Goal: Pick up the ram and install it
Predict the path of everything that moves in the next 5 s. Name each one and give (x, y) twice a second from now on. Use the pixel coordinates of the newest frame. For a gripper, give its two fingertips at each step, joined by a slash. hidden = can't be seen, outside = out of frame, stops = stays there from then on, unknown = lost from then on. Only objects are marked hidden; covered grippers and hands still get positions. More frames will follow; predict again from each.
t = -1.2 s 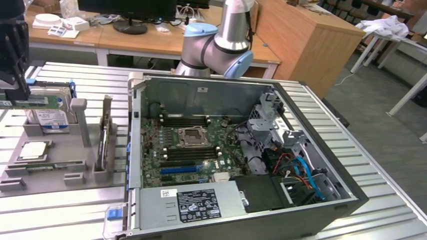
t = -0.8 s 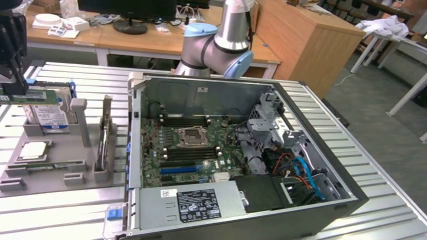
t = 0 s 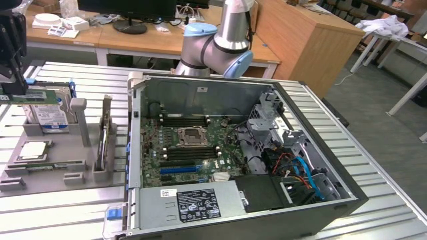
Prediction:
green RAM stick: (9, 97) (13, 97) (21, 97) (27, 97) (34, 98) (41, 98) (51, 98) (60, 99) (70, 99) (81, 100) (92, 100)
gripper: (20, 91)/(19, 91) (25, 91)/(25, 92) (32, 91)/(32, 92) (40, 92)/(40, 92) (50, 92)/(50, 93) (59, 93)/(59, 93) (69, 93)/(69, 94) (78, 93)/(78, 94) (88, 94)/(88, 95) (98, 94)/(98, 95) (108, 95)/(108, 95)

